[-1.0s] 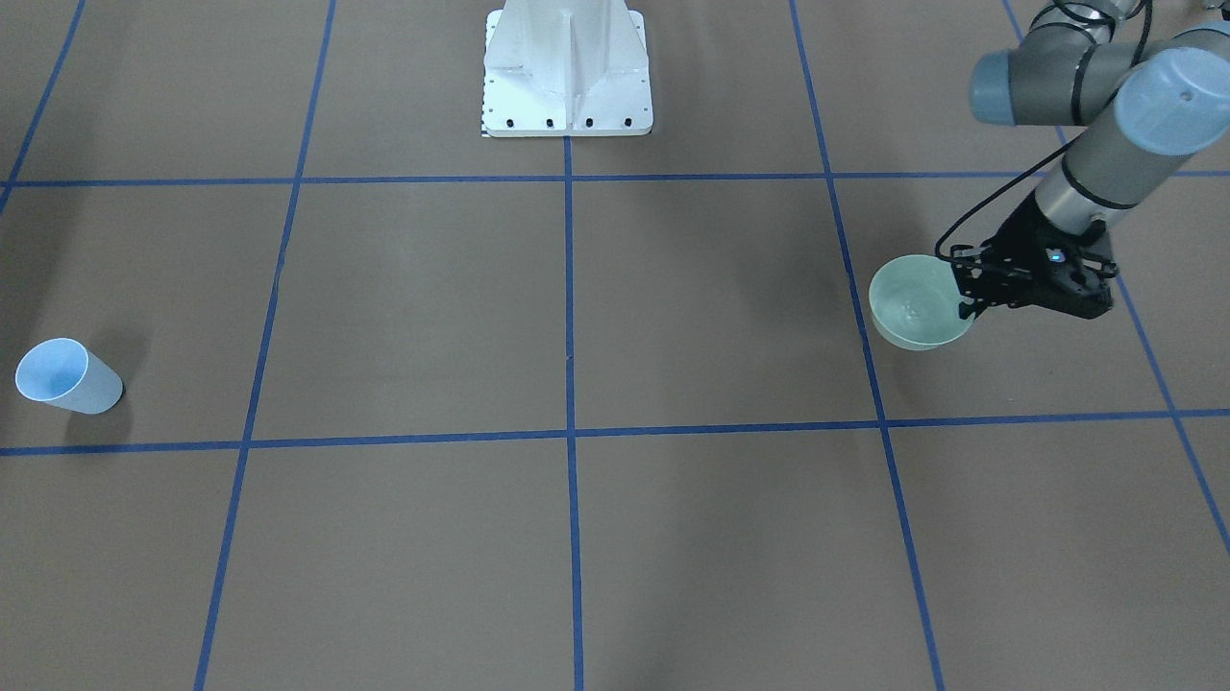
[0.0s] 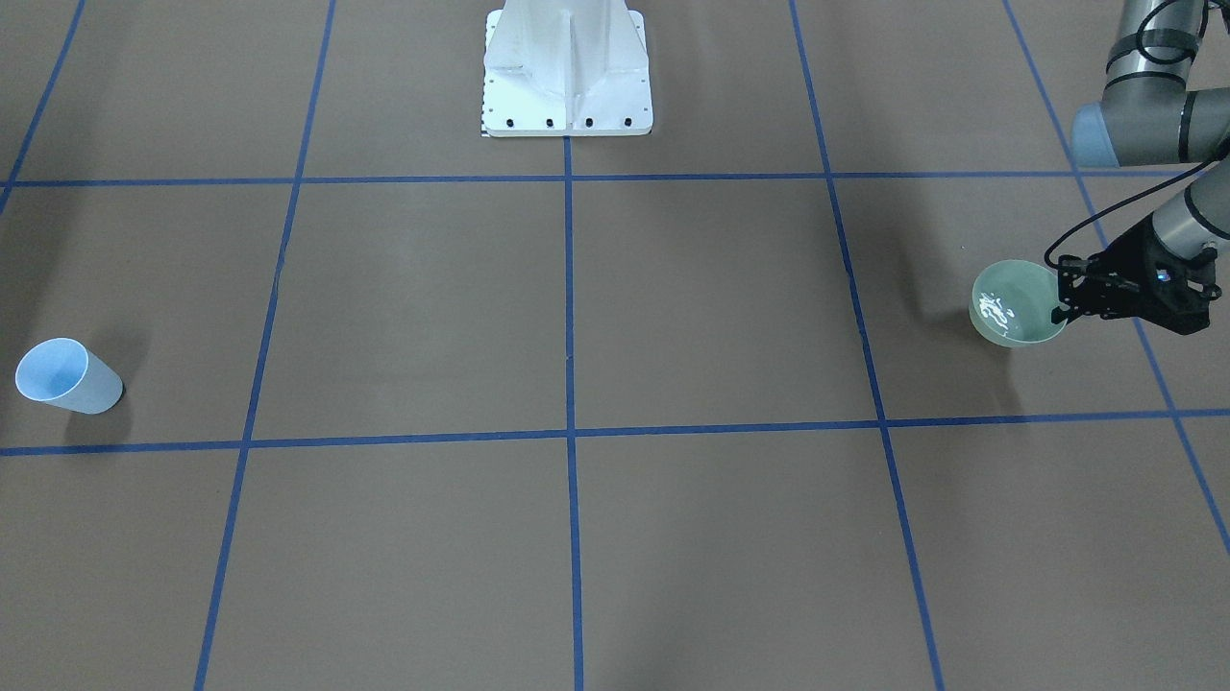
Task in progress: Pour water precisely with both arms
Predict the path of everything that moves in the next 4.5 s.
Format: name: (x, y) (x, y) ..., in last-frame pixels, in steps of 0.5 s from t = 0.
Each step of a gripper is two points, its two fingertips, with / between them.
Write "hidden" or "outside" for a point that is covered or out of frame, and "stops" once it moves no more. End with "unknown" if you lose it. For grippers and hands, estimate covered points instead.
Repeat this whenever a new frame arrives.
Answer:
robot's left gripper: (1042, 315)/(1040, 314) (1044, 320)/(1042, 319) (1060, 327)/(1029, 314) (1127, 328)/(1066, 306) (1225, 322)/(1156, 301) outside outside outside outside outside

